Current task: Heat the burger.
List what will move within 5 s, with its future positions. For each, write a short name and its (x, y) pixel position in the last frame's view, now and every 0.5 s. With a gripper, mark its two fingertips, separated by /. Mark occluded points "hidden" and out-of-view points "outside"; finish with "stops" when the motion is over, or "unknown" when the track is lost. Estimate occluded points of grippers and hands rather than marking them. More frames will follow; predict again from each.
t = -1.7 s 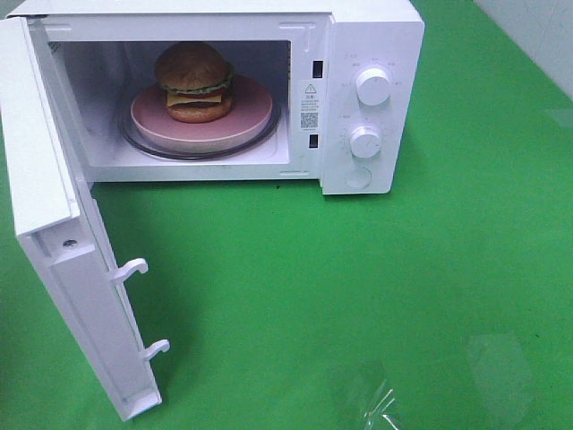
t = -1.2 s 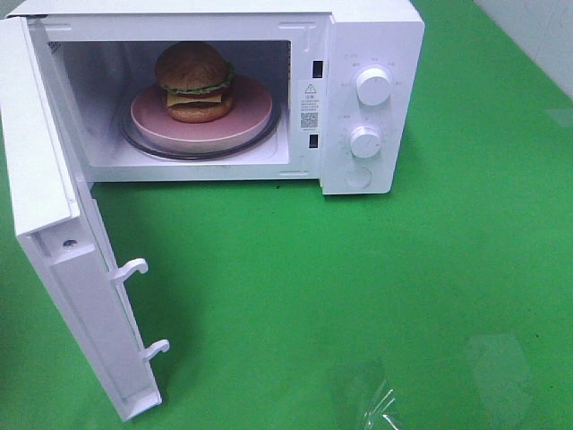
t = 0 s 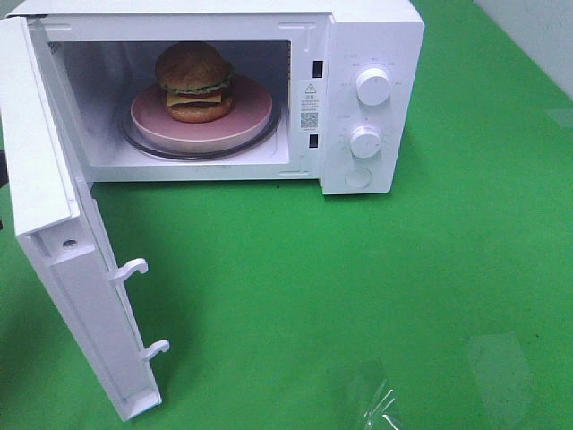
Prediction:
white microwave door: (64, 204) (103, 190) (139, 170) (164, 147) (177, 131) (182, 122) (184, 117) stops
left gripper: (2, 161)/(6, 167) (41, 157)/(48, 163) (88, 128)/(98, 134) (174, 131)/(184, 136) (227, 118)/(237, 122) (253, 91)/(264, 94) (284, 86)/(295, 89) (280, 91)/(291, 93) (315, 143)/(326, 147) (312, 208)/(326, 214) (157, 148)/(170, 150)

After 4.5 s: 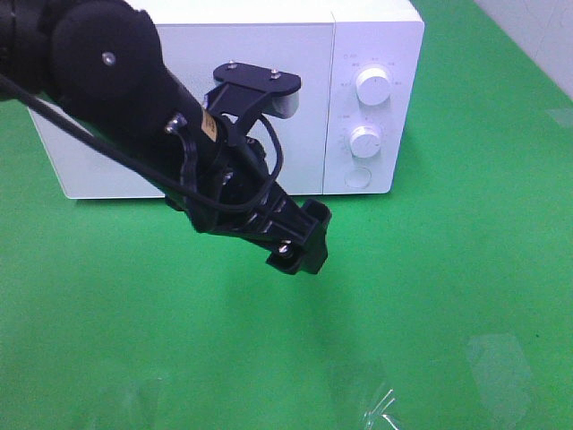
left gripper: (312, 208)/(326, 214) (157, 148)/(170, 150) outside outside outside outside outside outside outside outside outside

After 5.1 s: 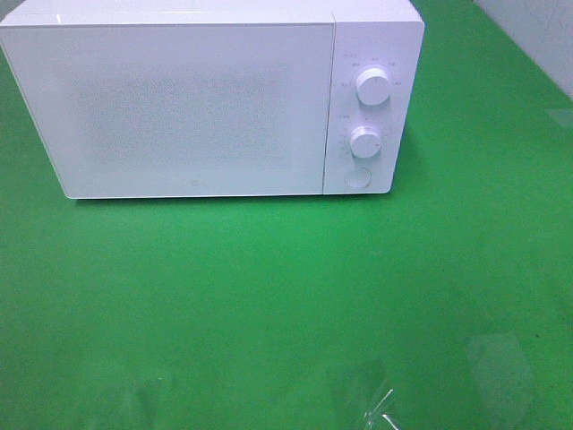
right gripper: outside outside (509, 90)/(569, 93) (486, 105)/(559, 104) (439, 137)/(514, 135) (407, 155)/(480, 156) (380, 153)/(450, 156) (348, 152)/(419, 153) (332, 145)/(403, 145) (331, 142)/(401, 142) (334, 141)/(399, 141)

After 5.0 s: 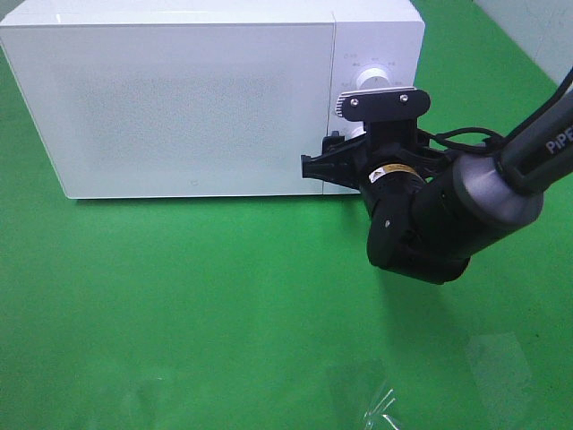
right gripper: (334, 141)/(399, 141) (348, 142)/(382, 142) (348, 140)/(382, 143) (354, 130)/(377, 154) (364, 126)/(365, 159) (364, 126)/(365, 159) (364, 126)/(365, 159) (378, 125)/(377, 181) (393, 137)/(411, 197) (377, 166)/(371, 216) (376, 205)/(387, 251)

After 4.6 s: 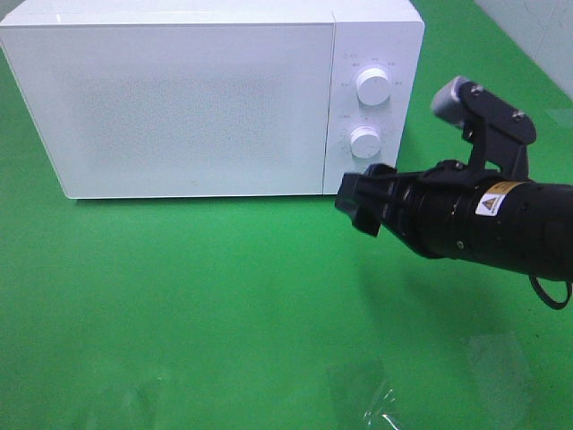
right gripper: (374, 172)/(363, 220) (376, 213)/(393, 258) (378, 246)/(417, 288) outside outside outside outside outside outside outside outside

